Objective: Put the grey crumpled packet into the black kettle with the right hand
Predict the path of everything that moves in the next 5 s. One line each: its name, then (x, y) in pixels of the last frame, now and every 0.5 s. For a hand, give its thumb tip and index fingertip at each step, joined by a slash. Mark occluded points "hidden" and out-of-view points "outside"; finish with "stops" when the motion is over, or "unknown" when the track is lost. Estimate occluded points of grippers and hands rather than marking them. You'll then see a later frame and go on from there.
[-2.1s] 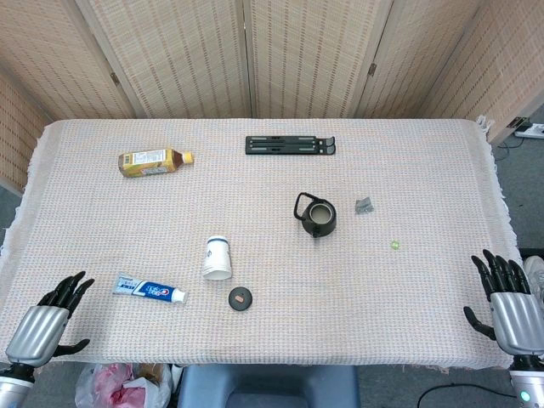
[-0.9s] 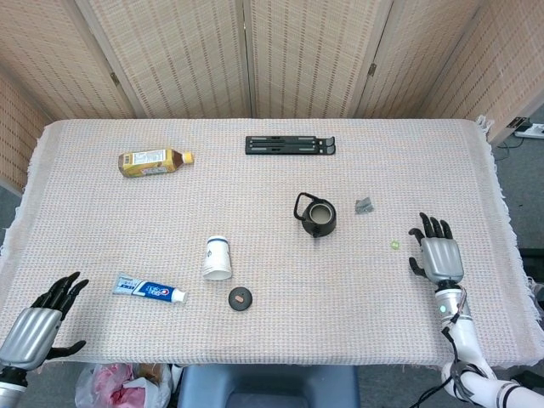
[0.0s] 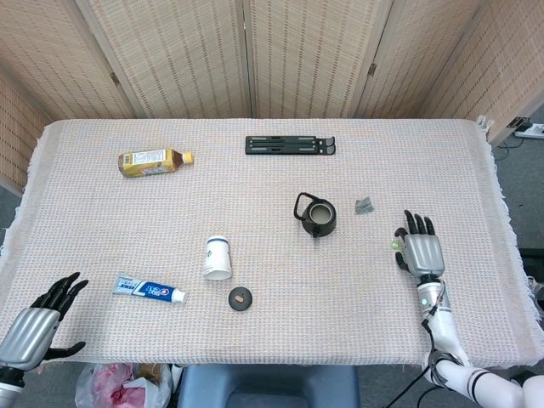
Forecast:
grey crumpled tea bag packet: (364, 206) (364, 206) (364, 206) (364, 206) (364, 206) (364, 208) (365, 245) (339, 201) (326, 221) (320, 210) (320, 211)
left robot hand: (84, 343)/(88, 281) (83, 343)/(87, 281) (83, 343)/(87, 281) (83, 343)/(87, 281) (83, 343)/(86, 281) (84, 343)/(88, 282) (83, 342)/(86, 280) (74, 333)/(71, 271) (71, 332)/(67, 269) stops
right robot hand: (398, 253)/(396, 235) (396, 253)/(395, 237) (395, 252)/(394, 238) (394, 250)/(394, 241) (392, 244)/(392, 238) (388, 228)/(388, 221) (374, 201)/(374, 194) (351, 190)/(351, 183) (339, 185)/(339, 178) (337, 194)/(336, 187) (350, 217)/(349, 210)

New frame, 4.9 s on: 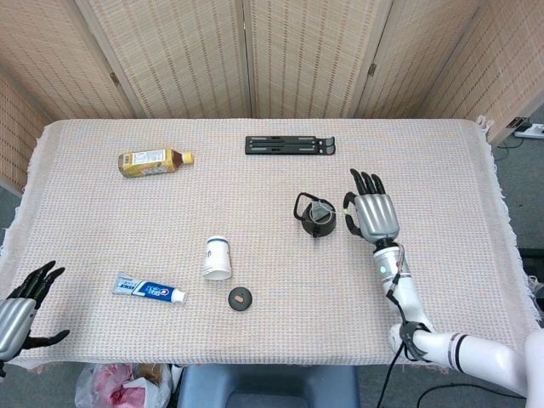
left robot hand: (69, 331)/(64, 269) (72, 330)/(69, 269) (75, 330)/(71, 269) (76, 331)/(73, 270) (75, 332)/(72, 271) (75, 332)/(72, 271) (74, 332)/(71, 271) (73, 333)/(70, 271) (75, 333)/(72, 272) (78, 334)/(77, 273) (82, 336)/(82, 275)
right robot hand: (347, 214)/(346, 207) (364, 229)/(363, 221) (377, 245)/(372, 211) (376, 243)/(366, 203) (362, 235)/(346, 206) (342, 235)/(327, 214) (335, 233)/(322, 214) (328, 235)/(317, 214) (335, 235)/(324, 213) (361, 231)/(342, 207) (450, 267)/(435, 226)

